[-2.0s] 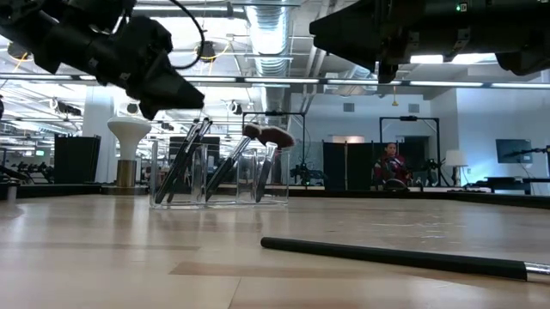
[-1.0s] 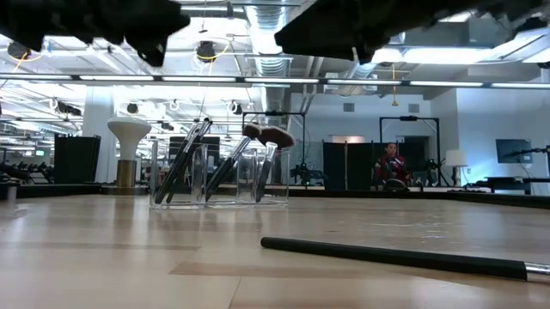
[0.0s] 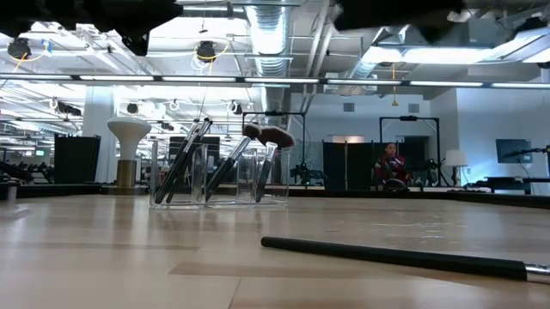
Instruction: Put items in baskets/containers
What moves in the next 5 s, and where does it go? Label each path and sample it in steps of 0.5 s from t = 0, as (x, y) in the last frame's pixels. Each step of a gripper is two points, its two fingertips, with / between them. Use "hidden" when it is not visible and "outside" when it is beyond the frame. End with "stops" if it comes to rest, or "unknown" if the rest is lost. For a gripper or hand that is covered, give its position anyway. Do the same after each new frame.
thin black makeup brush: (434, 260) (434, 260) (434, 260) (433, 260) (432, 261) (430, 264) (432, 263) (410, 228) (411, 229) (411, 231) (416, 235)
robot's left gripper: (182, 8)/outside outside outside outside outside outside outside outside outside stops
robot's right gripper: (332, 0)/(332, 23) (435, 113)/(421, 118) outside/(524, 187) outside/(544, 264) outside outside outside (493, 149)/(492, 148) (478, 171)/(470, 169) (480, 235)/(455, 222) (492, 276)/(482, 271)

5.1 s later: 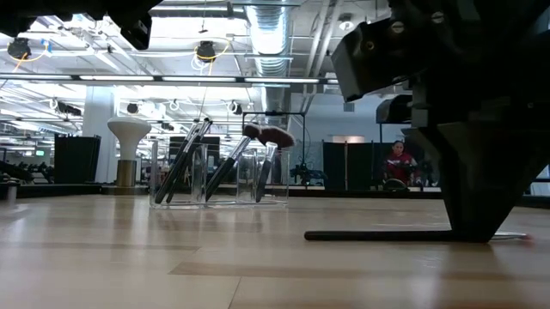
thin black makeup brush: (418, 236) (419, 179) (371, 78) (323, 23) (298, 6) (287, 9) (287, 12) (277, 28) (270, 34) (279, 76) (318, 204)
robot's left gripper: outside outside outside (226, 19)/outside (262, 41)/outside (265, 40)/outside (266, 44)/outside (268, 45)/outside (268, 55)/(262, 15) (266, 46)/(265, 41) (263, 47)/(263, 46)
robot's right gripper: (492, 278)/(485, 274) (487, 249)/(485, 247) (452, 95)/(452, 95) (336, 19)/(336, 19) (316, 17)/(316, 17) (310, 25)/(310, 25) (313, 30)/(313, 30) (307, 45)/(307, 45) (303, 50)/(303, 50) (303, 52)/(303, 52) (307, 55)/(307, 55)

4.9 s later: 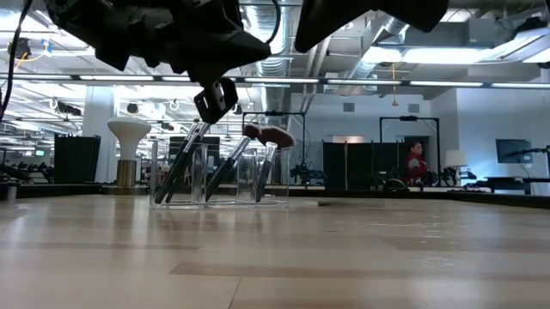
thin black makeup brush: (319, 203) (315, 205) (312, 205) (312, 205) (312, 205) (312, 205) (312, 205) (312, 205) (314, 205) (320, 206) (331, 177)
robot's left gripper: (264, 51)/(264, 51) (272, 44)/(272, 43) outside outside outside outside outside outside stops
robot's right gripper: (300, 51)/(300, 51) (369, 106)/(369, 106) (351, 148)/(351, 148) (310, 175)/(310, 175) (331, 182)/(327, 179) (329, 123)/(328, 124) (335, 181)/(333, 180) (316, 203)/(314, 201) (325, 209)/(322, 207) (343, 217)/(343, 217) (359, 213)/(359, 213)

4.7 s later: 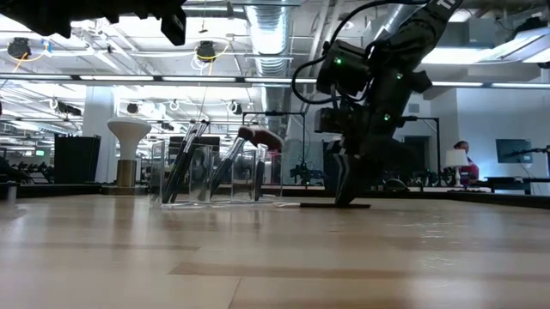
thin black makeup brush: (323, 206) (336, 158) (346, 106) (352, 56) (361, 26) (342, 46) (331, 53) (298, 58) (219, 68) (194, 99) (185, 150)
robot's left gripper: outside outside outside (291, 13)/outside (325, 22)/(329, 4) (337, 17)/outside (338, 18)/(341, 6) (334, 18)/(335, 17) (242, 48)/(241, 46) (209, 88)/(210, 86) (211, 96)/(211, 92)
robot's right gripper: (347, 219)/(347, 218) (366, 186)/(366, 186) (358, 120)/(358, 120) (354, 61)/(354, 61) (362, 38)/(362, 38) (340, 58)/(340, 58) (333, 60)/(333, 60) (335, 73)/(334, 73) (335, 86)/(331, 90) (333, 95)/(329, 99) (333, 96)/(329, 99)

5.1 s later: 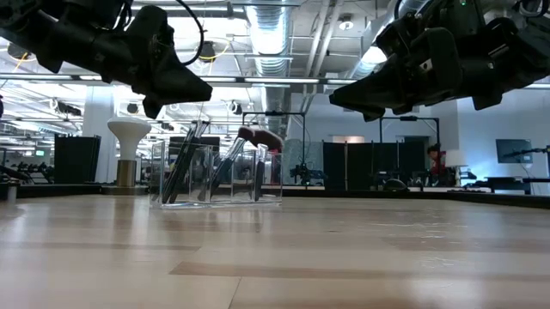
robot's left gripper: (211, 96)/(211, 91) (214, 87)/(215, 82) (218, 65)/(219, 59) (217, 54)/(219, 50) (237, 49)/(240, 48) (255, 85)/(257, 84) (262, 102)/(264, 101) (257, 122)/(258, 122) (251, 148)/(251, 148) (257, 170)/(257, 169) (266, 182)/(266, 182)
robot's right gripper: (333, 96)/(329, 99) (334, 100)/(331, 103) (334, 100)/(330, 103) (329, 76)/(326, 79) (321, 92)/(320, 93) (322, 100)/(320, 102) (330, 111)/(327, 114) (334, 106)/(330, 110) (331, 105)/(327, 109) (335, 98)/(331, 104) (346, 90)/(341, 96)

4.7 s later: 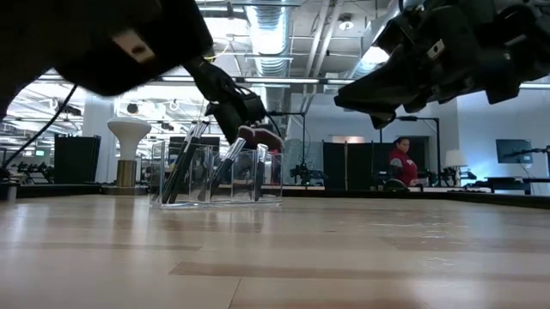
robot's left gripper: (262, 179)/(262, 179) (265, 181)/(265, 181) (264, 185)/(264, 185) (259, 194)/(260, 194) (261, 184)/(262, 185) (262, 188)/(262, 188) (255, 193)/(257, 193) (251, 195)/(253, 195) (244, 199)/(245, 198) (242, 202)/(241, 203) (240, 204)/(240, 204)
robot's right gripper: (338, 96)/(334, 101) (347, 89)/(342, 95) (346, 89)/(341, 95) (346, 88)/(341, 94) (345, 82)/(340, 89) (344, 79)/(339, 85) (338, 61)/(333, 68) (344, 36)/(337, 45) (369, 19)/(360, 31) (374, 15)/(365, 27) (351, 36)/(345, 45)

